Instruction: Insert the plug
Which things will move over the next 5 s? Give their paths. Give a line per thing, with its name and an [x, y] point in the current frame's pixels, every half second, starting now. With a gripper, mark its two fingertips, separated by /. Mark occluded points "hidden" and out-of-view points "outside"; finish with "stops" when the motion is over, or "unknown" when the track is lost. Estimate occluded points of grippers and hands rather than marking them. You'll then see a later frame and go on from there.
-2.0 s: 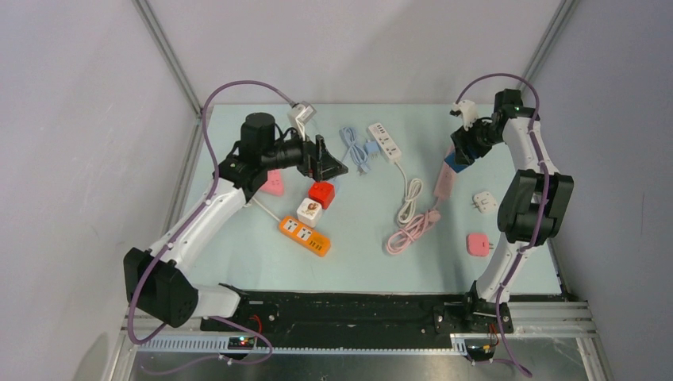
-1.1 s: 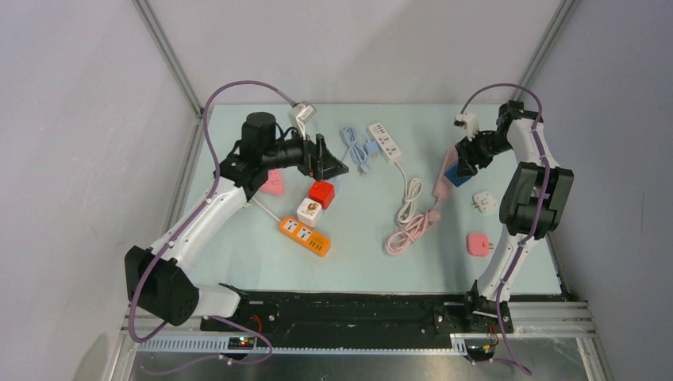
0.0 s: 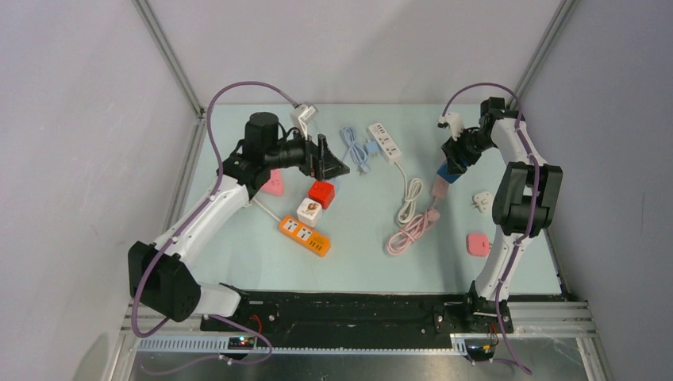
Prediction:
robot's left gripper: [332, 158]/[348, 168] [332, 159]/[349, 169] [332, 159]/[349, 169] [332, 159]/[349, 169] [332, 159]/[349, 169] [332, 160]/[349, 169] [328, 158]/[345, 169] [327, 158]/[344, 169] [326, 158]/[344, 168] [324, 157]/[343, 168] [306, 152]/[329, 162]
robot's right gripper: [449, 172]/[458, 161] [453, 165]/[462, 154] [450, 170]/[458, 159] [449, 171]/[457, 160] [446, 172]/[455, 160] [445, 175]/[452, 162] [443, 175]/[450, 162] [442, 178]/[448, 165] [437, 181]/[447, 162] [430, 158]/[446, 140] [462, 127]/[492, 130]

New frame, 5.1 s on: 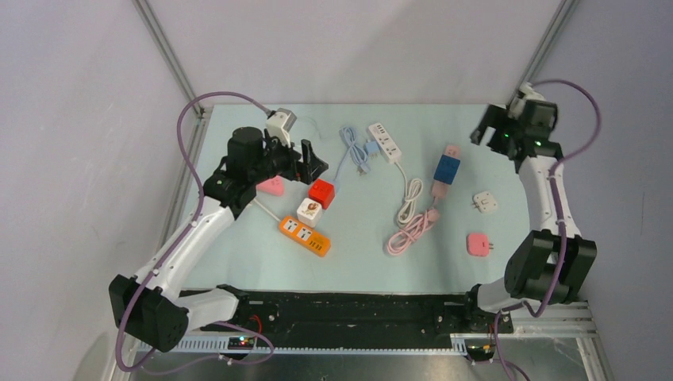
small pink plug: [478, 244] [478, 244] [478, 244] [478, 244] [478, 244] [478, 245] [475, 243] [449, 196] [419, 163] [384, 146] [370, 136]
robot's left gripper: [302, 155]/[326, 164] [290, 166]/[316, 172] [288, 169]/[314, 175] [286, 170]/[313, 176] [286, 170]/[313, 176] [287, 170]/[313, 176] [287, 170]/[314, 176] [295, 169]/[320, 175] [326, 163]/[349, 173] [353, 147]/[374, 152] [363, 139]/[380, 140]
robot's right gripper: [473, 135]/[502, 145] [470, 191]/[492, 213] [467, 222]/[486, 246] [468, 233]/[481, 257] [470, 232]/[479, 258] [481, 234]/[485, 261] [479, 239]/[481, 256] [454, 200]/[459, 219] [424, 154]/[431, 174] [383, 137]/[388, 157] [368, 126]/[371, 147]

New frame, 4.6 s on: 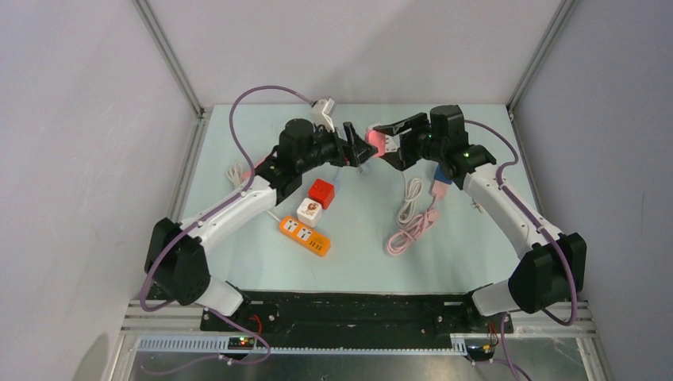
small pink plug: [376, 142] [368, 134] [366, 134] [365, 137] [352, 149] [321, 176] [312, 183] stops
robot's left gripper: [356, 146]/[377, 149] [366, 138]/[379, 139] [365, 137]/[376, 138] [368, 137]/[371, 137] [355, 149]/[358, 149] [321, 178]/[324, 179] [313, 182]/[316, 184] [318, 178]/[321, 180] [320, 182]/[323, 184] stops
robot's right gripper: [375, 132]/[379, 153] [366, 123]/[370, 145] [364, 125]/[368, 147] [363, 128]/[368, 149] [375, 125]/[386, 153] [400, 137]/[417, 159] [401, 149]/[416, 167] [408, 149]/[422, 166] [410, 152]/[423, 168] [421, 152]/[433, 168] [423, 152]/[435, 168]

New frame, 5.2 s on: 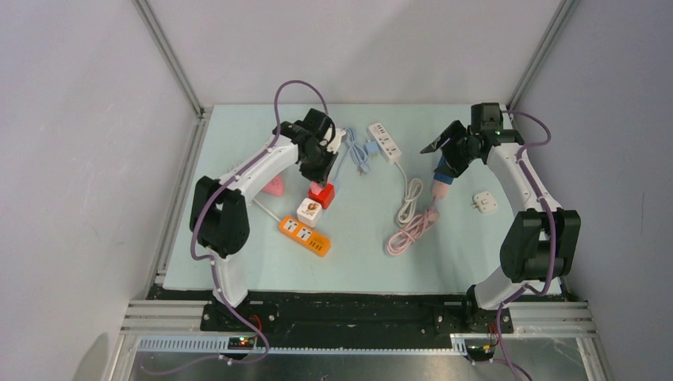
pink triangular power strip: [269, 181] [269, 181] [269, 181] [269, 181] [269, 181] [269, 181] [269, 181] [269, 179] [269, 177] [270, 172] [272, 165]
robot's left gripper: [321, 185]/[324, 186] [320, 186]/[323, 187] [320, 186]/[323, 187] [310, 168]/[336, 179] [280, 147]/[311, 151] [247, 186]/[270, 170] [253, 172]/[270, 152] [258, 187]/[271, 165] [260, 191]/[273, 170] [264, 184]/[272, 169] [268, 170]/[268, 170]
robot's right gripper: [423, 152]/[435, 169] [425, 156]/[437, 173] [425, 156]/[439, 175] [439, 148]/[454, 173] [478, 151]/[493, 177] [478, 156]/[492, 183] [477, 154]/[490, 180] [478, 153]/[491, 179] [481, 152]/[493, 178] stops

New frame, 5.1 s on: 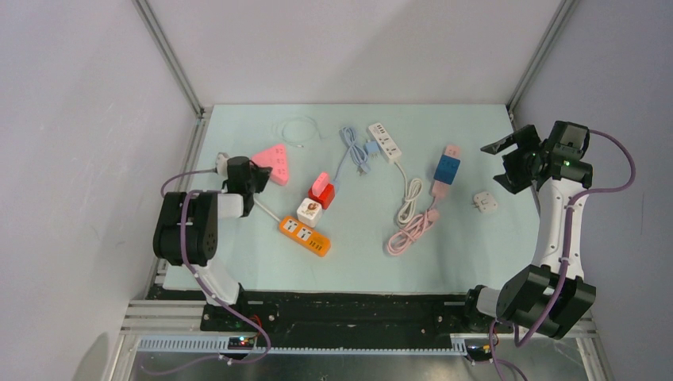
pink triangular power strip: [272, 163] [280, 167] [294, 170] [315, 152] [381, 133] [400, 125] [405, 123] stops
robot's left gripper: [268, 171]/[268, 170] [272, 173]/[273, 173] [286, 177]/[287, 176] [301, 153]/[301, 153] [324, 140]/[324, 140] [323, 155]/[330, 152] [313, 159]/[322, 156] [311, 166]/[321, 164] stops
robot's right gripper: [484, 149]/[495, 175] [459, 146]/[473, 170] [404, 150]/[422, 167] [395, 153]/[413, 168] [389, 151]/[406, 166] [389, 142]/[408, 156] [399, 119]/[414, 125] [403, 113]/[414, 122] [401, 120]/[408, 127] [403, 126]/[409, 131] [403, 130]/[408, 133]

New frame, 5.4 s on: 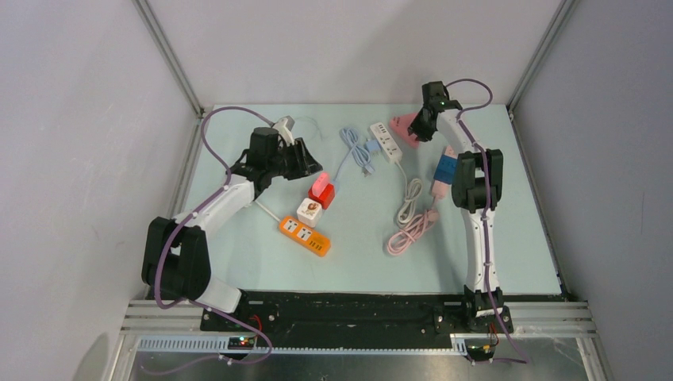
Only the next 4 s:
pink triangular power strip: [408, 128] [414, 140] [413, 143] [413, 145] [413, 146] [415, 137] [402, 136] [366, 148] [341, 152]
robot's left gripper: [312, 169]/[321, 167] [312, 169]/[321, 167] [312, 169]/[321, 167] [310, 172]/[319, 170] [309, 172]/[318, 170] [308, 169]/[318, 167] [309, 155]/[325, 154] [327, 148]/[346, 150] [325, 152]/[344, 150]
robot's right gripper: [412, 135]/[418, 139] [420, 148]/[426, 151] [393, 131]/[410, 137] [399, 132]/[409, 134] [403, 134]/[404, 134] [403, 124]/[405, 125] [393, 117]/[394, 118] [357, 132]/[358, 133] [333, 129]/[335, 131]

